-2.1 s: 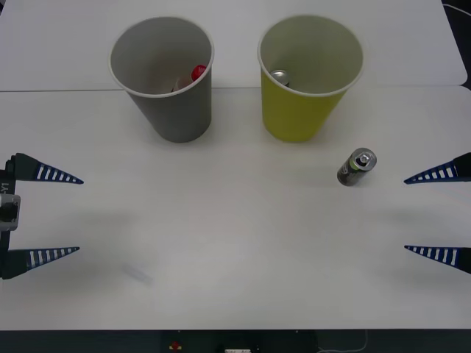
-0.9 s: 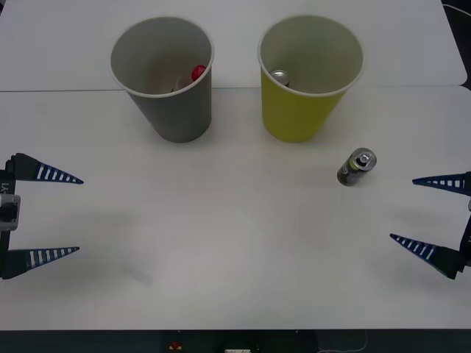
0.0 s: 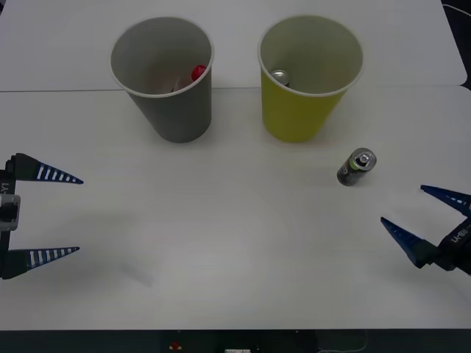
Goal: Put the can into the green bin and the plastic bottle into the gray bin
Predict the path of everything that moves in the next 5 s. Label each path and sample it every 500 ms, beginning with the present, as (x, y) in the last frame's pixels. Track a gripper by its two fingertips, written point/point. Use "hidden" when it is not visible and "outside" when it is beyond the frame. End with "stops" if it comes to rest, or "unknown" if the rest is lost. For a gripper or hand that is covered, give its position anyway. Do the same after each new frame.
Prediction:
black and green can: (357, 167) (357, 167) (357, 167) (357, 167) (357, 167) (356, 167) (354, 167) (355, 165) (364, 162) (374, 153) (387, 122)
robot's right gripper: (385, 218)/(422, 189) (380, 203)/(418, 181) (364, 191)/(401, 172) (348, 183)/(384, 165) (333, 174)/(367, 156) (334, 167)/(356, 156) (342, 161)/(344, 160) (341, 157)/(344, 156) (349, 157)/(351, 156) (359, 147)/(361, 146) (378, 123)/(380, 122)

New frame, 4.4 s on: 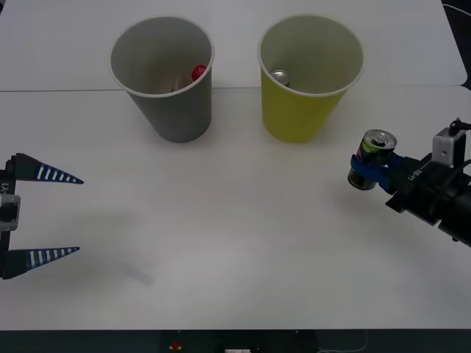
black and green can: (372, 160) (384, 129) (397, 98) (402, 66) (371, 40) (342, 28) (321, 45) (304, 80) (298, 92) stops
robot's right gripper: (356, 151)/(359, 149) (376, 126)/(378, 125) (386, 99)/(388, 98) (381, 60)/(383, 59) (352, 35)/(355, 34) (323, 24)/(325, 23) (302, 35)/(330, 20) (306, 39)/(342, 18) (333, 57)/(366, 27) (361, 102)/(389, 60) (378, 153)/(398, 102)

